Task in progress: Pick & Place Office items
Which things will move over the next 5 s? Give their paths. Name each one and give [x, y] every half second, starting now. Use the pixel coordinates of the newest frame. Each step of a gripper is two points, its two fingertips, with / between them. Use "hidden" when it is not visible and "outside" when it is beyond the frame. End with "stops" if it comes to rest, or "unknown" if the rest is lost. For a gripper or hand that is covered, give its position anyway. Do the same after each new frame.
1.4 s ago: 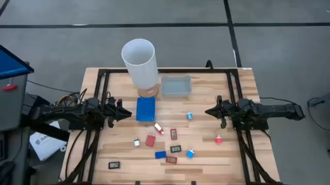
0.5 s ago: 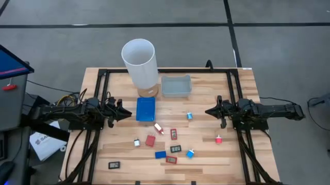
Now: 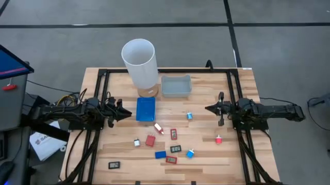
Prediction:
robot's left gripper: [132, 113]/[132, 115] [127, 97]/[126, 98] [120, 88]/[119, 89] [128, 94]/[127, 95] [135, 100]/[134, 101] [130, 101]/[129, 102] [125, 92]/[124, 93] [123, 88]/[122, 89] [114, 83]/[113, 84] stops
robot's right gripper: [205, 108]/[205, 108] [209, 99]/[209, 99] [224, 86]/[224, 86] [225, 82]/[225, 82] [225, 81]/[225, 81] [243, 81]/[243, 81] [234, 66]/[234, 66] [205, 86]/[206, 86] [193, 104]/[201, 102] [183, 114]/[192, 111] [182, 118]/[191, 115]

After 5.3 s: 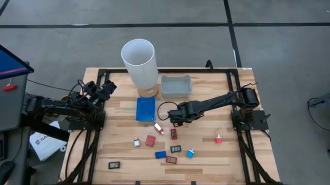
blue and white charger: hidden hidden [189, 116] [190, 117] hidden hidden hidden hidden [179, 73] hidden hidden
robot's right gripper: [182, 121]/[191, 118] [186, 116]/[195, 113] [186, 116]/[194, 113] [186, 118]/[195, 116] [186, 118]/[194, 116] [187, 116]/[191, 115] [187, 118]/[190, 117] [183, 103]/[186, 103] [177, 72]/[180, 73] [179, 76]/[182, 76] [179, 84]/[182, 83]

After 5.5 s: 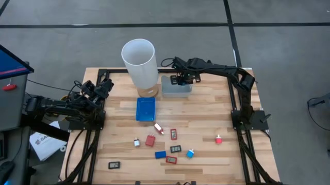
robot's right gripper: [180, 84]/[184, 84] [181, 83]/[184, 83] [181, 83]/[185, 83] [178, 83]/[183, 82] [175, 80]/[180, 79] [191, 102]/[197, 100] [203, 128]/[211, 126] [209, 144]/[217, 144] [214, 141]/[222, 141] stops

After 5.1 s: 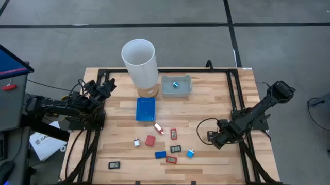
pink and white charger: hidden hidden hidden hidden hidden [190, 106] [182, 94] [179, 79] stops
robot's right gripper: [216, 139]/[223, 139] [215, 140]/[222, 140] [215, 140]/[222, 140] [216, 140]/[220, 140] [210, 140]/[214, 140] [195, 119]/[198, 119] [181, 89]/[183, 90] [178, 76]/[181, 77] [177, 81]/[180, 81] [178, 82]/[182, 82] [179, 80]/[183, 80]

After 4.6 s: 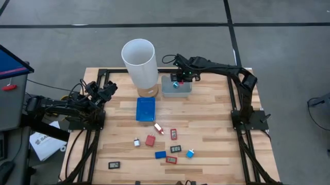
pink and white charger: [181, 82] [180, 81] [182, 87] [185, 90] [186, 90] hidden [186, 90] stops
robot's left gripper: [116, 84]/[115, 85] [116, 84]/[115, 85] [116, 84]/[115, 85] [116, 84]/[115, 85] [116, 84]/[115, 85] [116, 84]/[115, 85] [117, 85]/[116, 85] [118, 87]/[116, 88] [118, 92]/[117, 93] [119, 95]/[118, 96] [122, 94]/[121, 95]
robot's right gripper: [179, 81]/[183, 81] [179, 80]/[182, 80] [177, 80]/[181, 79] [176, 81]/[181, 81] [183, 87]/[188, 84] [193, 114]/[198, 111] [194, 148]/[199, 148] [180, 160]/[186, 160] [183, 166]/[184, 160] [190, 161]/[186, 157] [189, 157]/[185, 153]

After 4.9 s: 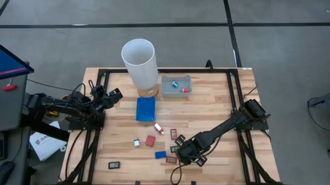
robot's left gripper: [122, 95]/[121, 95] [122, 93]/[121, 94] [122, 93]/[121, 94] [122, 93]/[121, 94] [122, 93]/[121, 94] [122, 96]/[120, 97] [122, 96]/[120, 97] [124, 95]/[123, 96] [124, 94]/[123, 94] [124, 94]/[123, 95] [130, 101]/[129, 102]
robot's right gripper: [189, 156]/[185, 152] [192, 160]/[188, 156] [190, 154]/[186, 150] [190, 147]/[191, 142] [191, 148]/[196, 146] [208, 139]/[214, 135] [208, 136]/[213, 130] [206, 143]/[211, 136] [206, 145]/[210, 137] [208, 144]/[210, 139] [192, 140]/[195, 137]

